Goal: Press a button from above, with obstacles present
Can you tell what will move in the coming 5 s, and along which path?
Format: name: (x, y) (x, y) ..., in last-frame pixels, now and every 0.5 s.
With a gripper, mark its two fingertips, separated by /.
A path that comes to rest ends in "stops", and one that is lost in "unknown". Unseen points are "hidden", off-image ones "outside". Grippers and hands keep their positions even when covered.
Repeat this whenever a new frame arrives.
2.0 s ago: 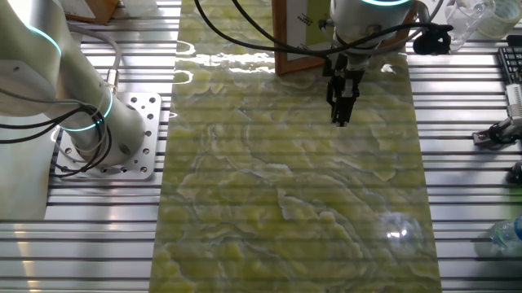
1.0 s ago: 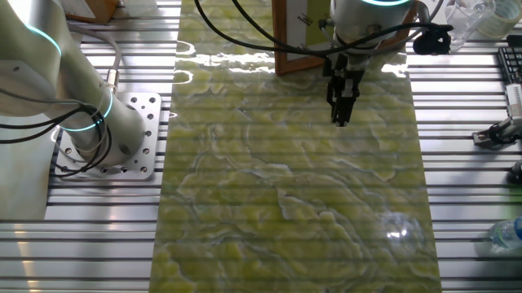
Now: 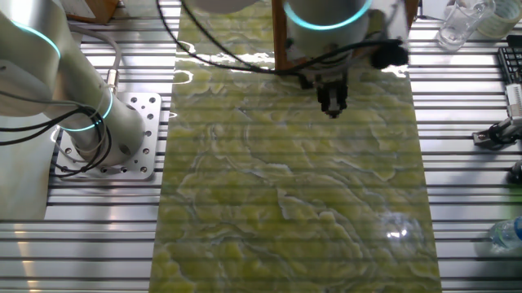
gripper: (332, 91)/(334, 112) (334, 102)/(334, 103) stops

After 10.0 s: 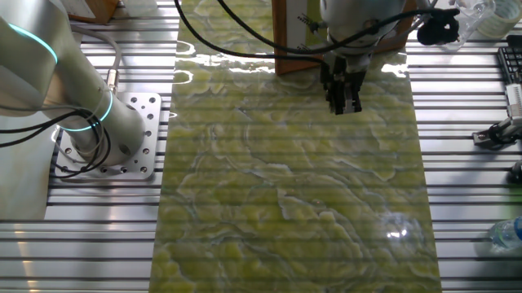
gripper: (336, 109)/(336, 109) (338, 105)/(338, 105) (341, 94)/(341, 94) (340, 77)/(340, 77) (343, 64)/(343, 64) (343, 62)/(343, 62) (344, 62)/(344, 62) (344, 63)/(344, 63) (344, 62)/(344, 62) (337, 29)/(337, 29) (331, 10)/(331, 10)

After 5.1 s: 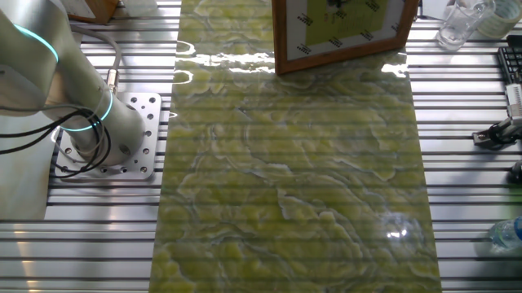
gripper: (331, 9)/(331, 9) (332, 8)/(332, 8) outside outside outside outside outside outside outside outside outside

